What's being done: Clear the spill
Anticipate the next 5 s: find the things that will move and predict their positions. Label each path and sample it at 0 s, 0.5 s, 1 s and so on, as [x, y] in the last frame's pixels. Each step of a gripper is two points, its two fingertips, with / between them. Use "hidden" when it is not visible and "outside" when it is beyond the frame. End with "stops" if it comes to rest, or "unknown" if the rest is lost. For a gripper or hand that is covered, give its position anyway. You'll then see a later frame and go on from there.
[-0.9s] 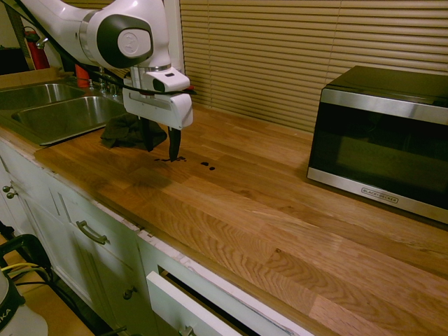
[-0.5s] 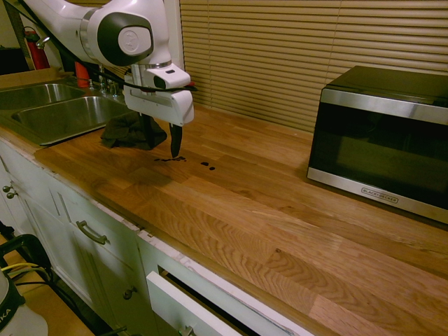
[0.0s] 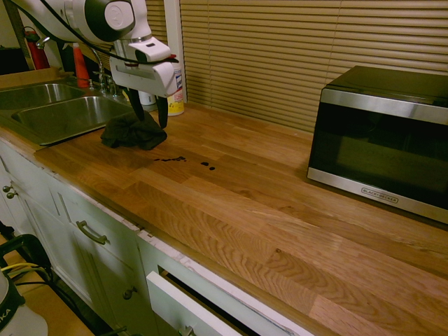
dark cloth: [134, 131] [134, 131] [134, 131] [134, 131] [134, 131] [135, 131] [135, 132] [139, 133] [146, 139] [161, 148] [181, 155]
robot gripper: [141, 120]/[163, 129] [126, 107]/[144, 114] [123, 109]/[137, 117] [124, 117]/[136, 125] [126, 124]/[138, 132] [129, 126]/[138, 133] [133, 129]/[137, 132] [138, 131]/[142, 133] [146, 137]/[149, 139] [160, 144]/[164, 147] [182, 151]/[185, 154]

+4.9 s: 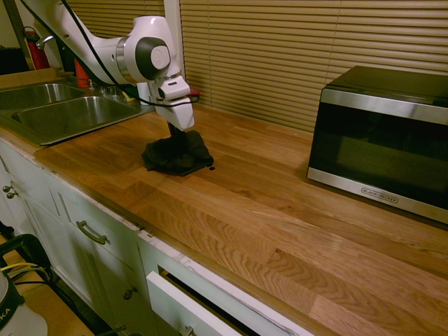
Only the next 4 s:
dark cloth: [178, 154] [204, 163] [211, 165] [211, 165] [209, 164] [181, 149] [153, 134] [138, 127] [135, 126]
robot gripper: [178, 150]/[181, 153] [206, 158]/[209, 161] [212, 160]/[216, 163] [212, 160]/[216, 163] [209, 158]/[213, 161] [178, 140]/[182, 142] [147, 122]/[151, 124] [131, 118]/[136, 119] [129, 118]/[134, 119]

